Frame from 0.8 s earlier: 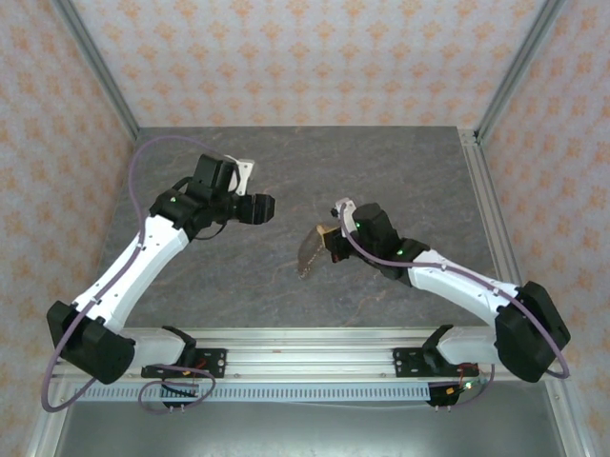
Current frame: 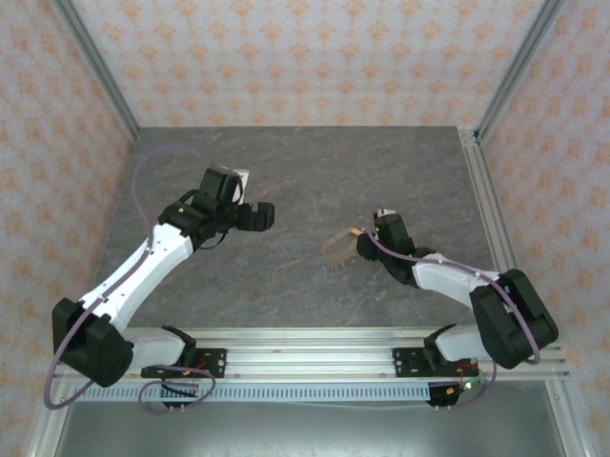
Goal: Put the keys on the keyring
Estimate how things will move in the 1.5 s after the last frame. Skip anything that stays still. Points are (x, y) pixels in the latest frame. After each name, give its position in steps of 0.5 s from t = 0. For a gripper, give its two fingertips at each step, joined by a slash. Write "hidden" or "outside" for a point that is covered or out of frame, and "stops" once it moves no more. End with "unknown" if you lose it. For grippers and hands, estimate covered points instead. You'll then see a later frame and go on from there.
robot's left gripper: (234, 209)/(269, 212) (170, 214)/(209, 207) (171, 219)/(204, 214) (176, 217)/(210, 212)
robot's right gripper: (362, 240)/(374, 241) (392, 207)/(428, 213) (417, 210)/(451, 219) (417, 209)/(449, 219)

